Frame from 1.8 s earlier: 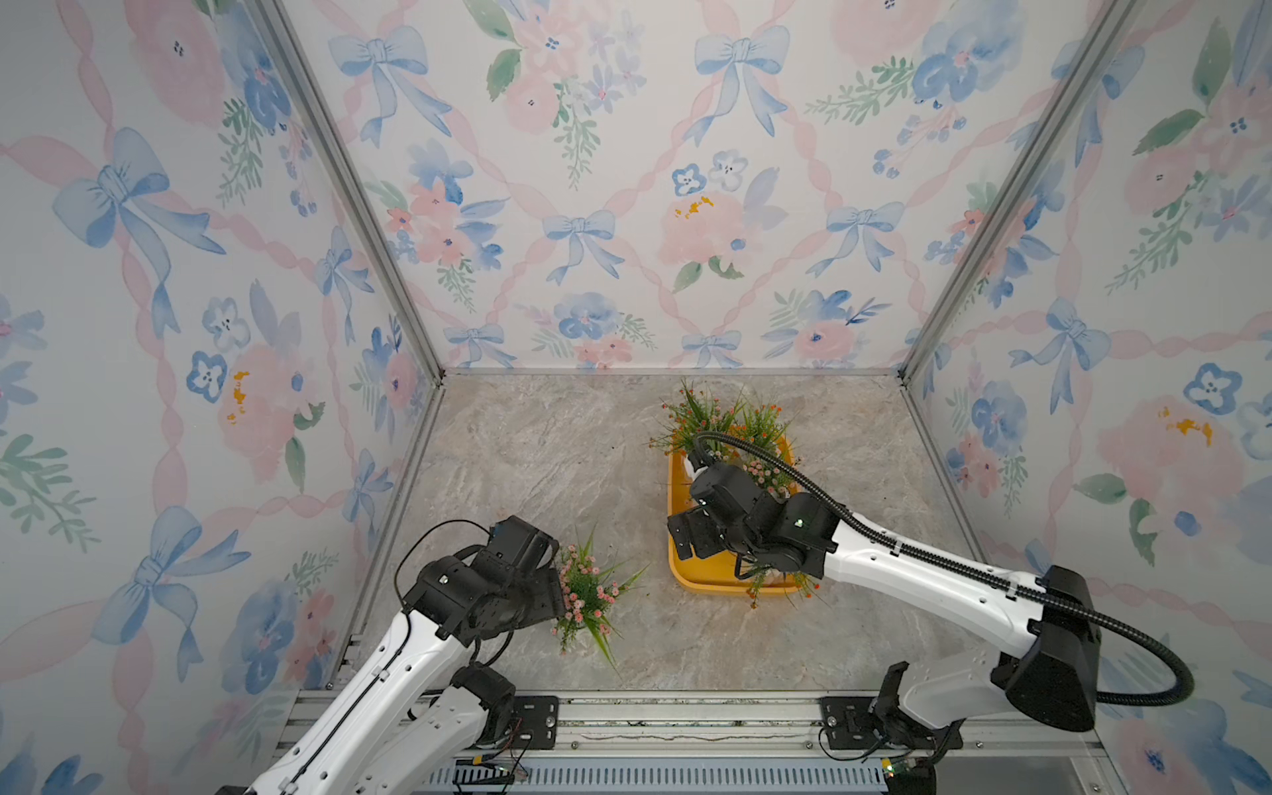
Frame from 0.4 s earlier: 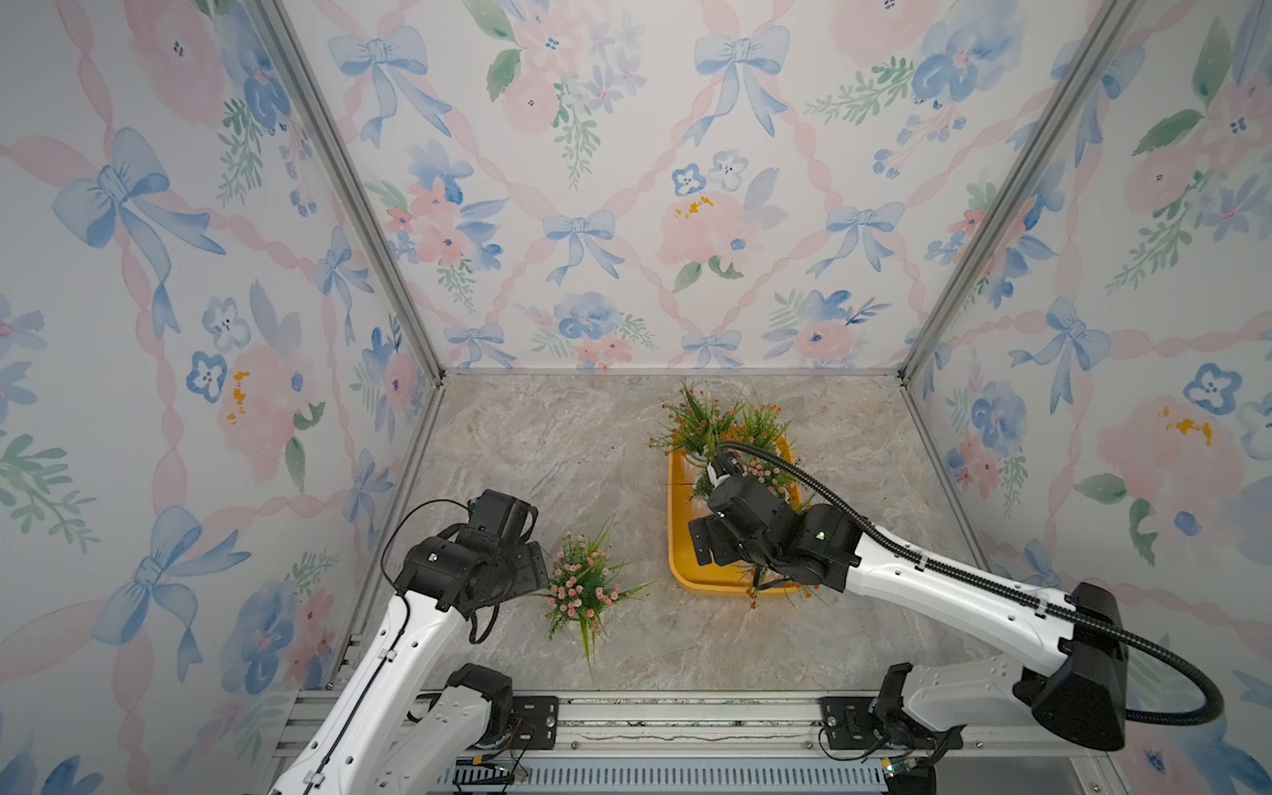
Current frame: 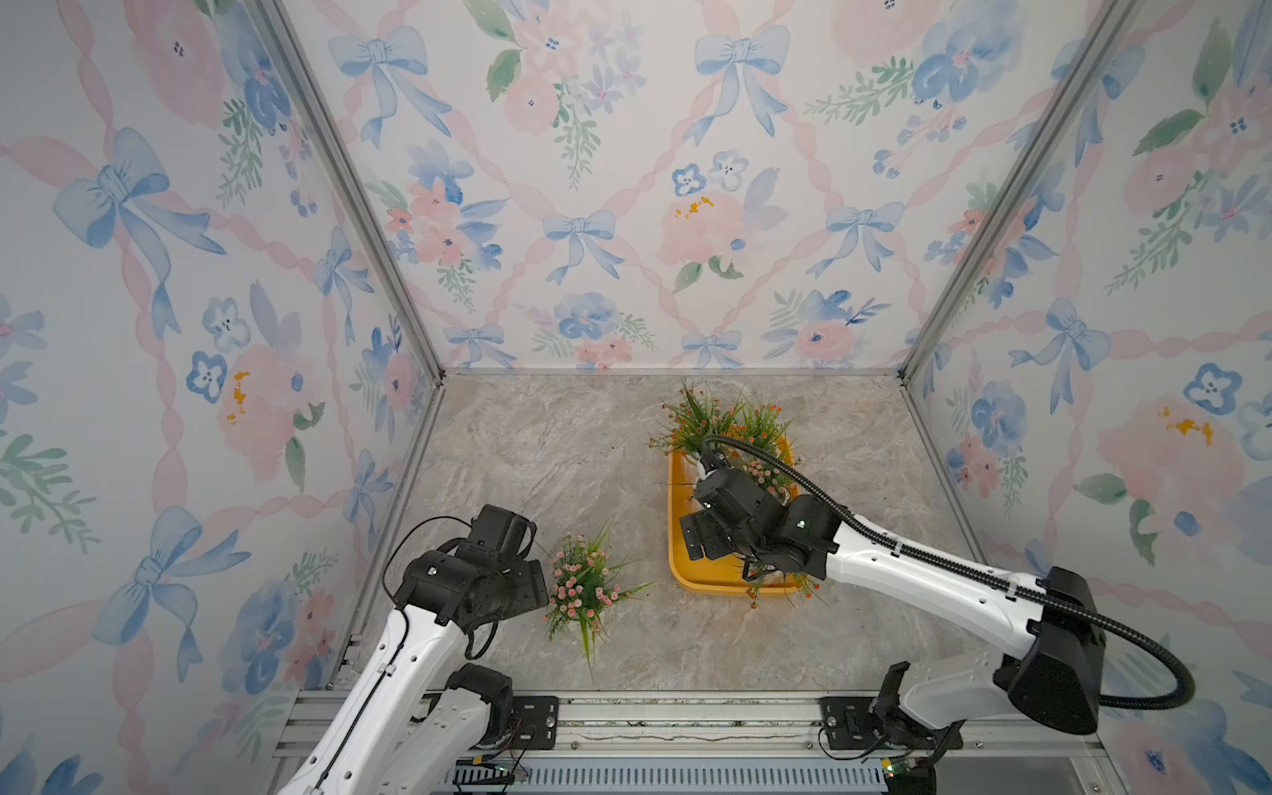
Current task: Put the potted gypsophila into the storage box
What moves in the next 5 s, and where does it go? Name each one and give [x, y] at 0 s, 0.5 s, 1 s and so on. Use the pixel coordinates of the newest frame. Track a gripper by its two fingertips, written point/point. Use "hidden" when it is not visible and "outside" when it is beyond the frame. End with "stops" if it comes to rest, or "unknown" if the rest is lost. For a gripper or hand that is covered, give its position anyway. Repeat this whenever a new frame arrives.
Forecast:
potted gypsophila with pink flowers: [582, 592] [582, 592] [582, 592] [582, 592] [582, 592] [582, 592] [582, 592] [582, 592] [582, 592] [581, 591] [592, 562]
robot's left gripper: [489, 608]/[539, 590] [466, 586]/[519, 571] [508, 605]/[556, 593] [526, 606]/[564, 591] [497, 571]/[536, 548] [473, 614]/[515, 597] [505, 619]/[550, 612] [524, 628]/[562, 616] [537, 624]/[564, 611] [551, 610]/[555, 608] [555, 597]/[559, 595]

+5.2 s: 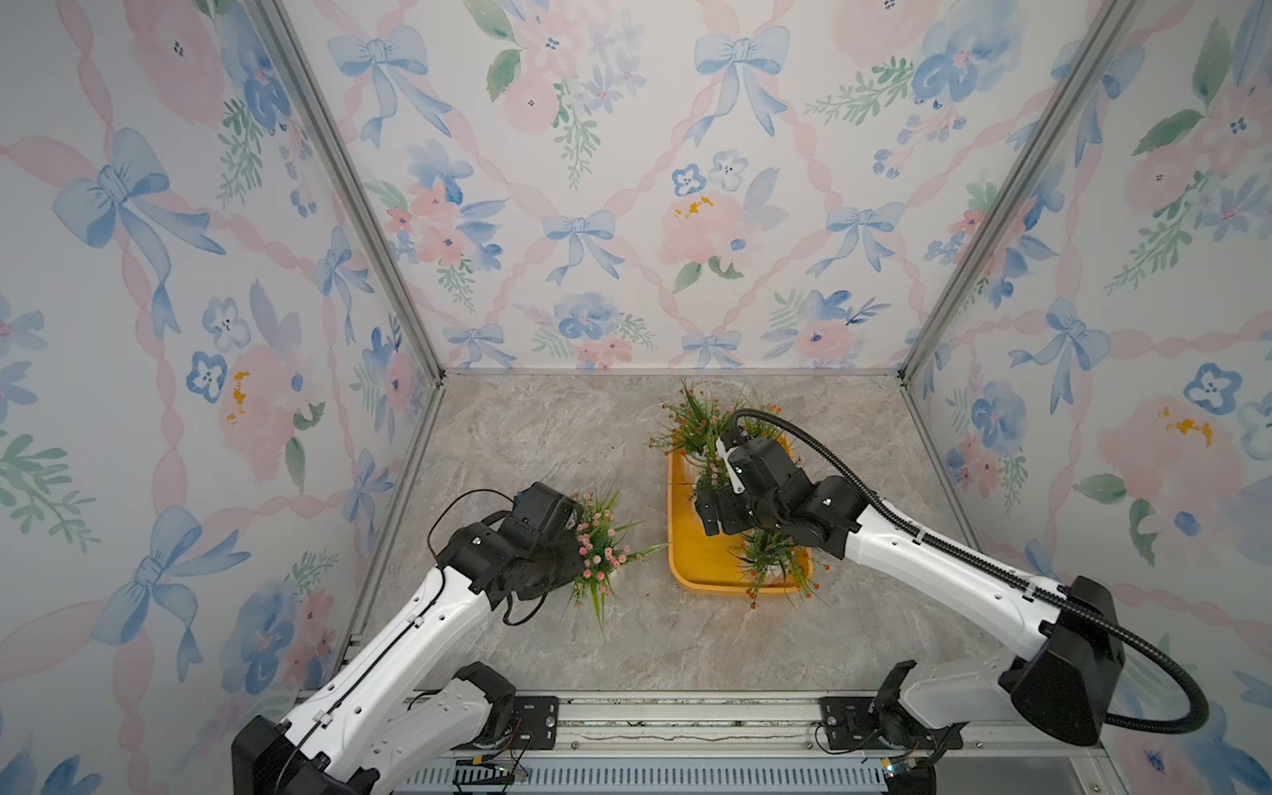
potted gypsophila with pink flowers: [598, 549] [664, 532] [711, 536] [720, 542] stops
robot's left gripper: [568, 569]/[572, 567] [637, 541]/[641, 541] [684, 528]/[688, 528] [686, 539]/[689, 539] [668, 525]/[709, 527] [593, 482]/[648, 472] [506, 451]/[560, 441] [484, 492]/[536, 483] [492, 482]/[543, 477] [494, 481]/[544, 477] [483, 485]/[535, 477]
robot's right gripper: [697, 505]/[745, 492] [737, 499]/[787, 491] [762, 498]/[815, 492] [804, 498]/[859, 499] [823, 495]/[879, 500] [833, 488]/[890, 498] [892, 488]/[952, 513] [941, 526]/[1007, 562] [925, 544]/[989, 577] [889, 560]/[944, 585] [874, 512]/[925, 531]

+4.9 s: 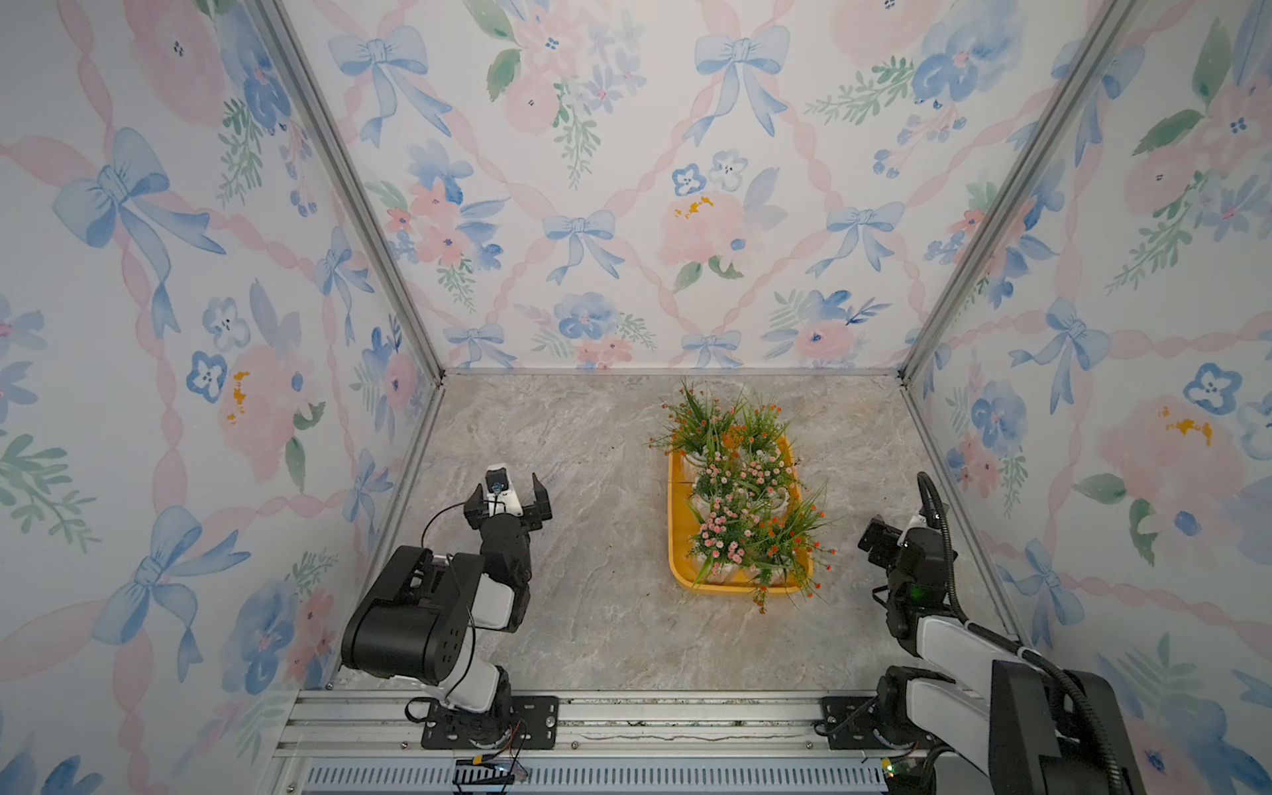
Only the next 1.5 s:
robot's right gripper: [877, 518]/[929, 539] [830, 500]/[880, 504] [824, 492]/[873, 494] [822, 494]/[871, 496]

